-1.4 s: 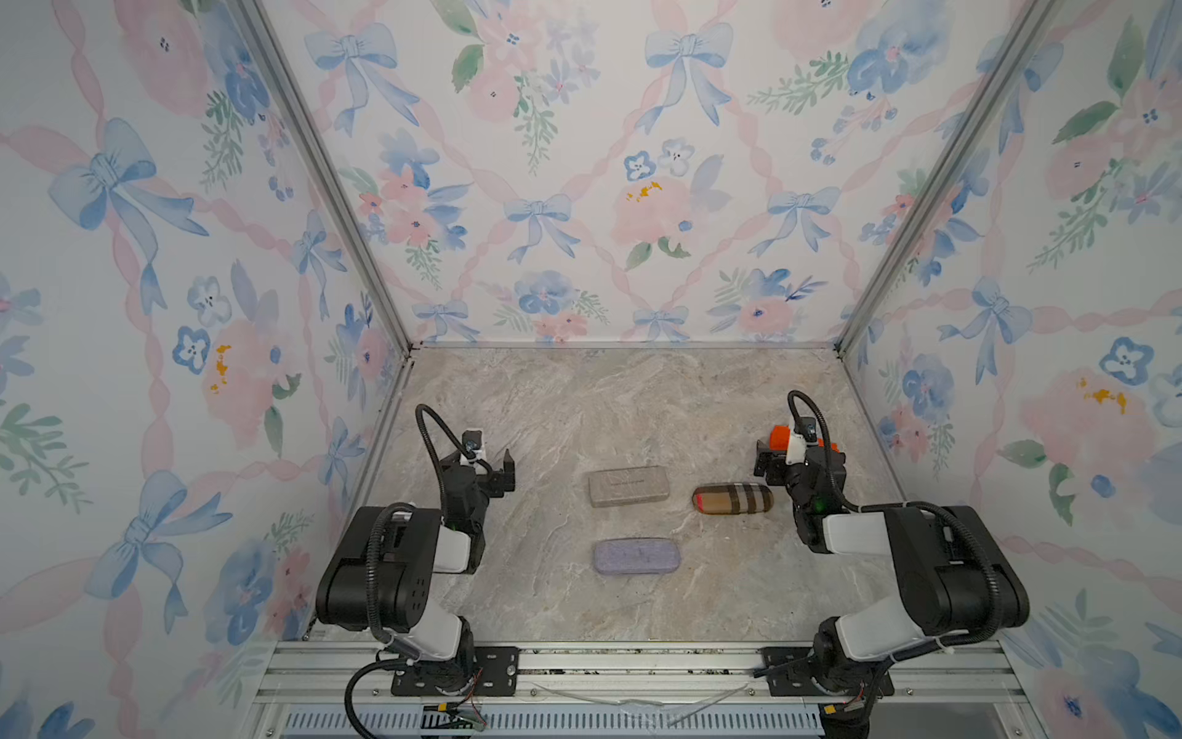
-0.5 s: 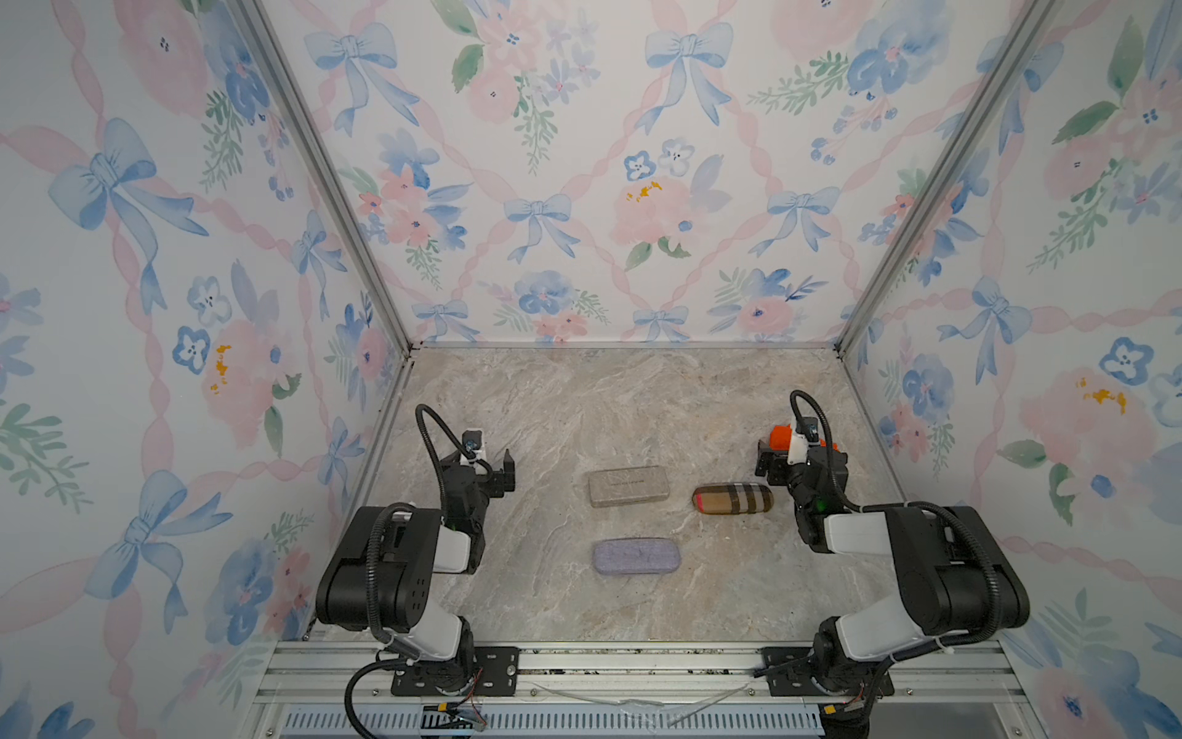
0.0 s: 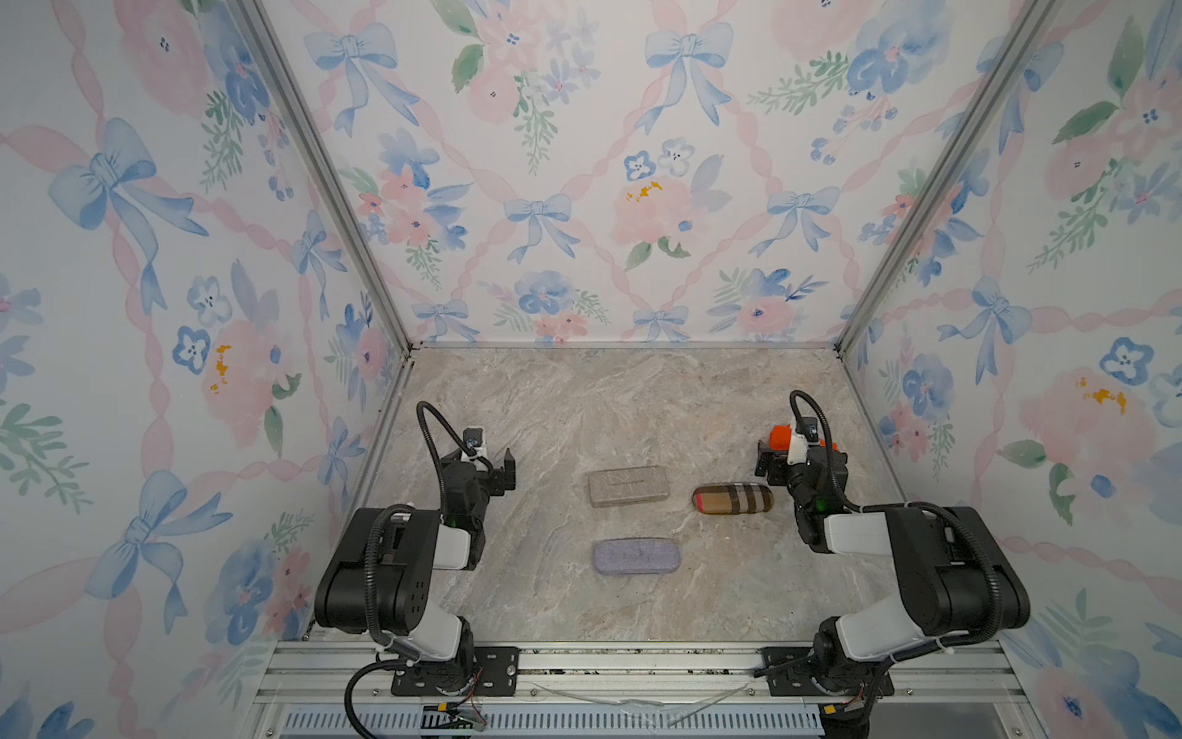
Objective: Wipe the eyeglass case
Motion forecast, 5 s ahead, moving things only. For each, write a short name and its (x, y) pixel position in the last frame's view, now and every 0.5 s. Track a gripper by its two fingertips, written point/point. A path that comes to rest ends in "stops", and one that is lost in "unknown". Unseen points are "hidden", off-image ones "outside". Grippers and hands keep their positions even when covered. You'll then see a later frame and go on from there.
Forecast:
robot's left gripper: (463, 451)/(508, 452) (456, 407)/(503, 402) (526, 404)/(571, 408) (565, 392)/(610, 401) (596, 402)/(639, 419) (608, 411)/(646, 431) (620, 419)/(656, 441) (636, 408)/(672, 433) (702, 443)/(723, 480) (724, 479)/(732, 518) (717, 478)/(725, 516)
robot's right gripper: (760, 443)/(803, 444) (795, 403)/(836, 417) (782, 418)/(826, 432) (769, 450)/(811, 458) (764, 458)/(796, 462) (768, 467)/(797, 470) (786, 469)/(790, 470) (799, 461)/(804, 461) (812, 451)/(817, 452) (815, 460)/(820, 461) (806, 457)/(810, 459)

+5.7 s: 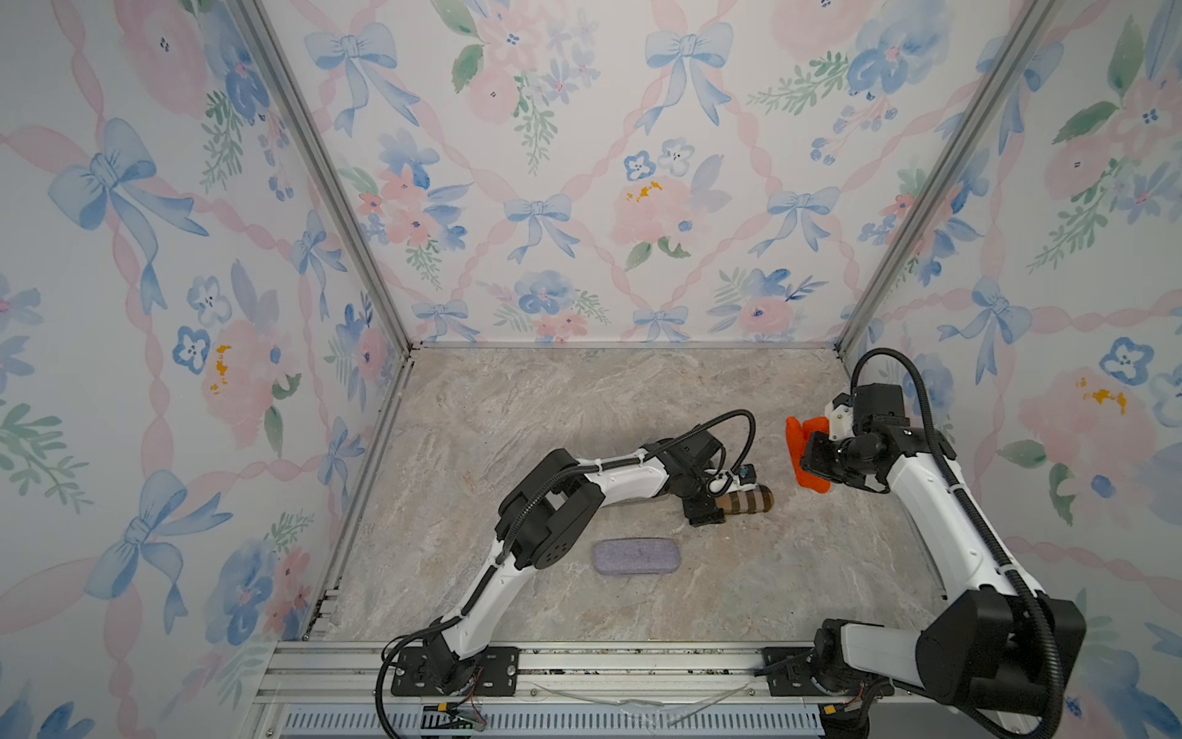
plaid eyeglass case: (733, 499) (733, 501) (742, 473) (730, 480) (725, 481) stops
orange cloth: (811, 453) (809, 456) (798, 456) (790, 451) (767, 461) (748, 470) (745, 465) (740, 462) (728, 465) (722, 464) (736, 460)
robot's left gripper: (715, 488)/(722, 522) (716, 492)/(722, 518) (718, 463)/(726, 491) (703, 471)/(713, 500) (710, 467)/(720, 497) (710, 473)/(721, 505) (709, 473)/(719, 505) stops
robot's right gripper: (803, 462)/(807, 463) (801, 465)/(805, 466) (792, 470)/(796, 471) (785, 465)/(790, 466) (752, 484)/(756, 484) (739, 481)/(743, 482) (729, 480)/(732, 482) (733, 470)/(735, 471) (721, 472)/(723, 473) (732, 465)/(734, 466) (715, 475)/(718, 476)

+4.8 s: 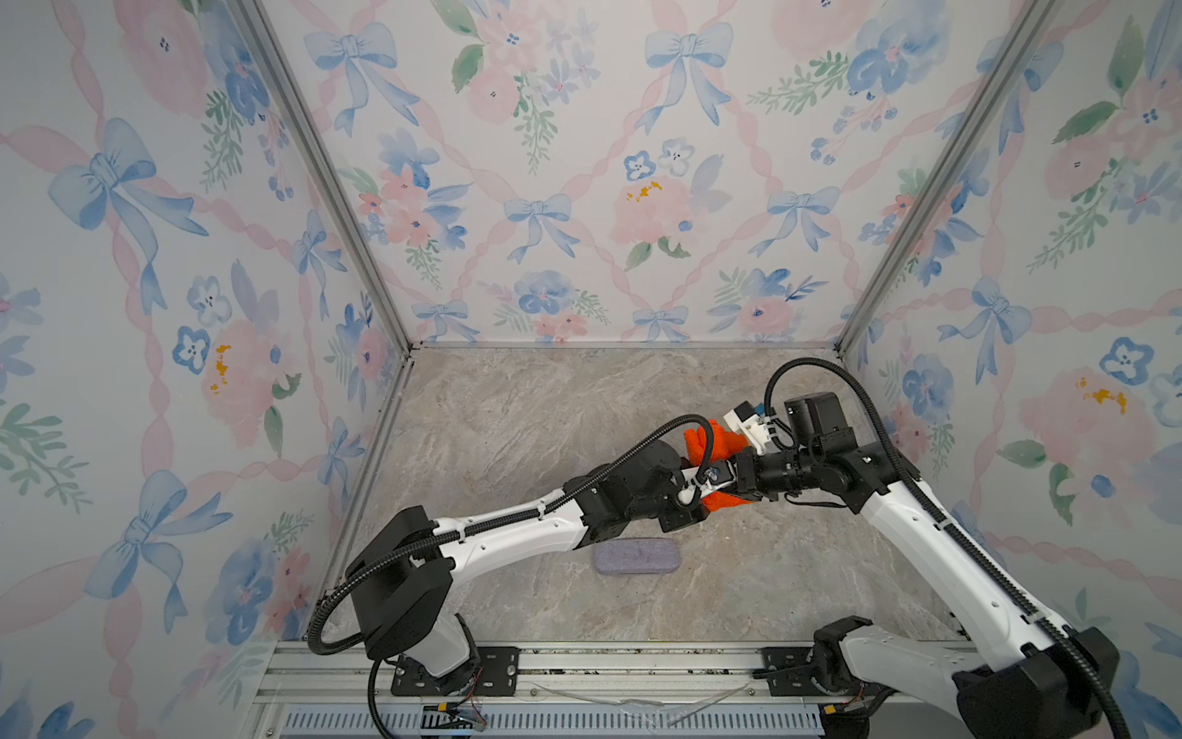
plaid eyeglass case: (713, 486) (723, 479) (722, 460) (731, 471) (718, 473) (714, 478) (710, 483) (706, 485) (701, 487) (701, 465) (690, 452)
orange cloth: (718, 466) (763, 452) (805, 429) (754, 390) (722, 436) (721, 440) (721, 444) (726, 448) (735, 452) (765, 440) (751, 440)
robot's left gripper: (701, 474)/(713, 506) (701, 473)/(713, 505) (691, 455)/(706, 485) (706, 458)/(710, 490) (702, 454)/(699, 481) (698, 459)/(694, 485) (695, 464)/(690, 491) (692, 463)/(687, 490) (688, 467)/(682, 493) (676, 446)/(678, 474) (667, 436)/(688, 459)
robot's right gripper: (702, 482)/(704, 482) (745, 468)/(747, 470) (790, 442)/(793, 443) (746, 406)/(750, 406) (719, 457)/(723, 457) (716, 457)/(720, 456) (727, 466)/(730, 465) (714, 461)/(718, 461) (699, 467)/(702, 466) (763, 460)/(767, 460) (768, 461)/(772, 460)

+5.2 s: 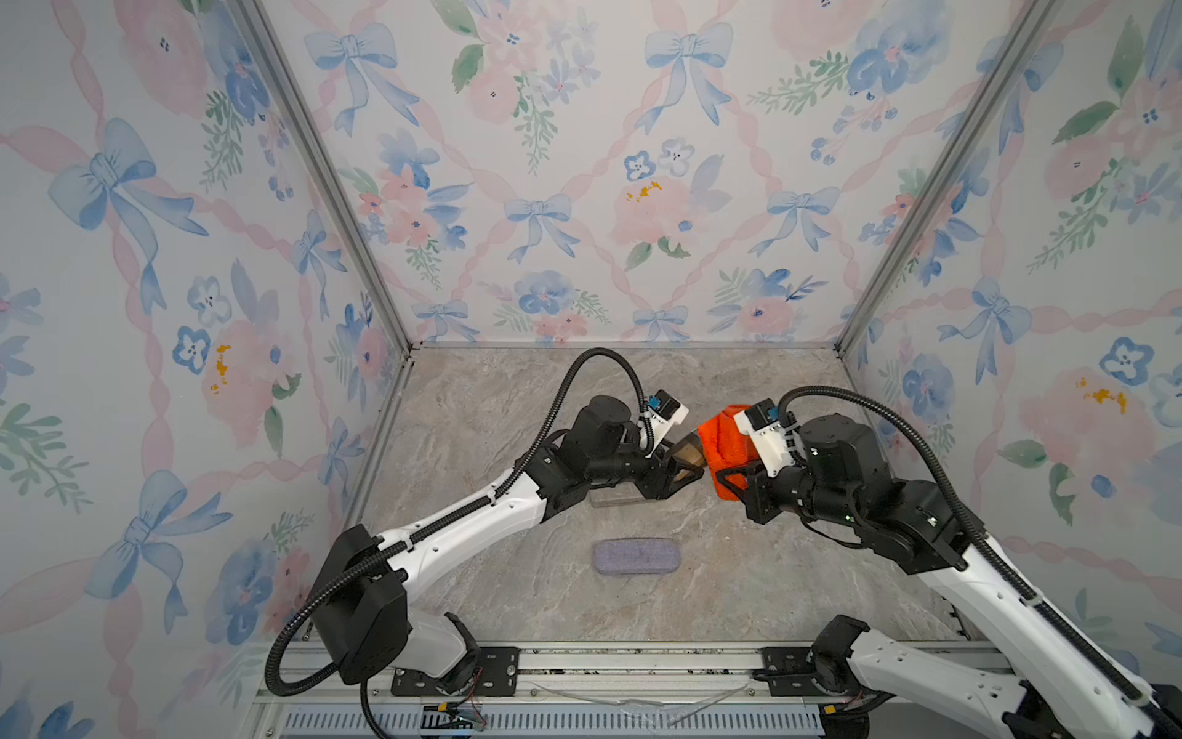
plaid eyeglass case: (682, 458) (680, 454) (677, 456) (675, 458) (685, 458) (687, 473) (677, 489) (670, 491) (667, 484) (662, 478) (654, 471)
orange cloth: (728, 449) (730, 429) (717, 440) (704, 452) (743, 428) (727, 432) (720, 434) (714, 431) (708, 425) (704, 427) (706, 442)
robot's left gripper: (681, 453)/(700, 472) (671, 459)/(691, 474) (667, 462)/(687, 477) (664, 462)/(684, 476) (667, 471)/(685, 489) (664, 482)/(678, 505) (650, 497)/(663, 522) (649, 497)/(662, 521) (645, 489)/(658, 512) (640, 482)/(654, 505) (636, 476)/(651, 497)
robot's right gripper: (719, 474)/(723, 472) (718, 452)/(721, 450) (692, 471)/(695, 469) (698, 465)/(701, 464) (744, 441)/(748, 441) (721, 452)/(723, 452) (717, 456)/(718, 456) (711, 456)/(712, 456) (707, 446)/(708, 447) (705, 443)/(706, 444) (697, 455)/(698, 456)

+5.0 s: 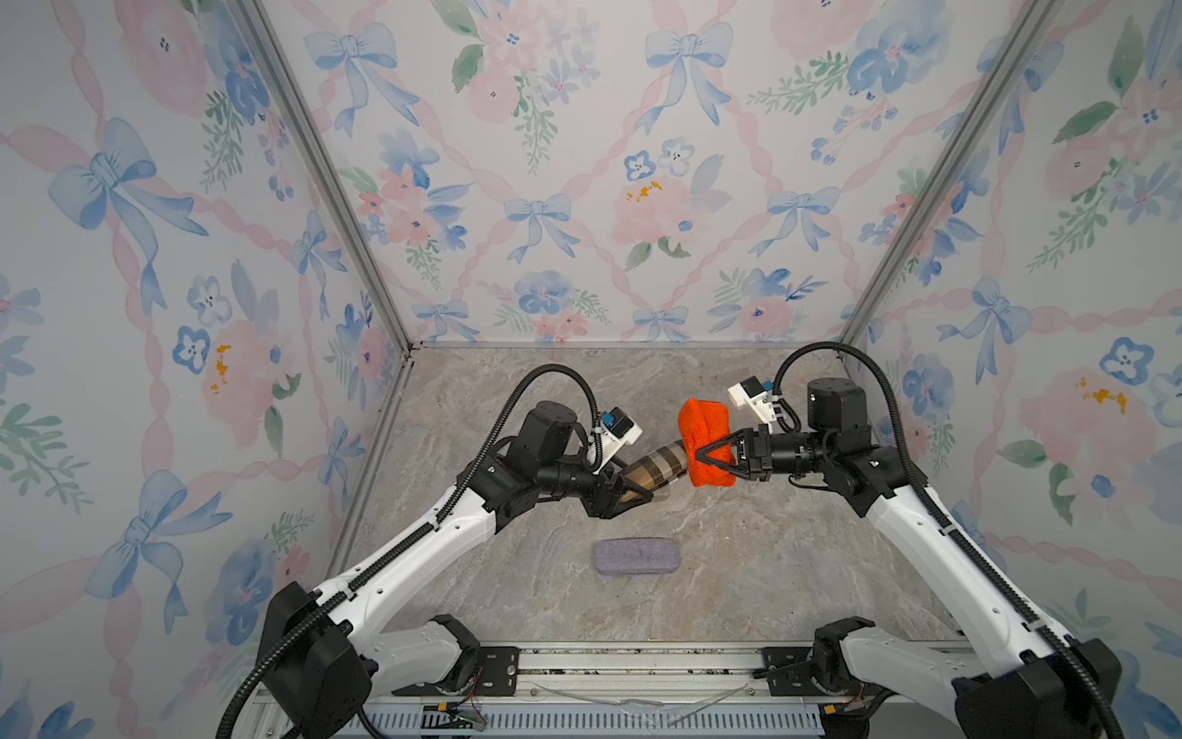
plaid eyeglass case: (654, 471) (663, 479) (663, 452) (674, 418) (684, 402) stops
orange cloth: (706, 442) (691, 434) (732, 434) (740, 428) (716, 419) (725, 404) (742, 388) (729, 405) (710, 435) (698, 449) (720, 412)
robot's left gripper: (636, 476)/(651, 497) (639, 483)/(650, 508) (639, 460)/(653, 482) (666, 429)/(679, 438) (674, 426)/(686, 429) (678, 435)/(687, 439) (677, 438)/(687, 441) (679, 437)/(689, 440) (686, 437)/(696, 440) (682, 423)/(694, 425) (680, 429)/(691, 431)
robot's right gripper: (697, 455)/(698, 456) (692, 453)/(693, 454) (730, 450)/(730, 450) (731, 441)/(731, 440) (701, 418)/(702, 416) (691, 446)/(692, 443) (695, 433)/(696, 430) (717, 411)/(718, 408) (664, 488)/(664, 484) (679, 453)/(680, 449) (700, 425)/(702, 421)

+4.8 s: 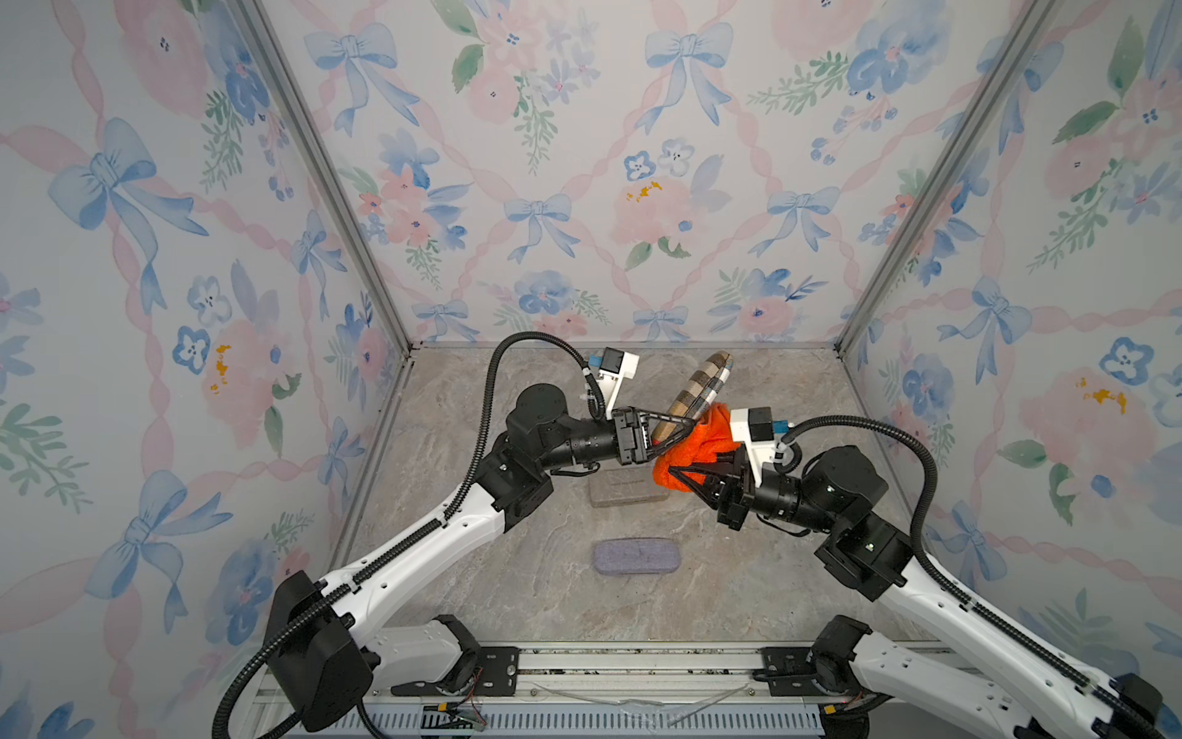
plaid eyeglass case: (694, 399) (682, 407) (678, 410) (679, 428) (713, 454) (712, 477) hidden hidden hidden (737, 512) (733, 511)
orange cloth: (696, 447) (737, 385) (704, 437) (762, 389) (809, 418) (815, 442) (813, 448) stops
robot's left gripper: (682, 426)/(694, 428) (673, 433)/(683, 436) (670, 434)/(681, 435) (668, 455)/(680, 457) (701, 469)/(725, 476) (688, 491)/(714, 497) (695, 510)/(723, 517) (699, 521)/(733, 527) (711, 536)/(749, 541) (738, 541)/(775, 546) (729, 501)/(751, 536)
robot's right gripper: (671, 464)/(672, 460) (706, 399)/(708, 396) (674, 452)/(676, 448) (738, 393)/(741, 392) (787, 429)/(791, 429) (797, 450)/(801, 452) (794, 456)/(798, 457) stops

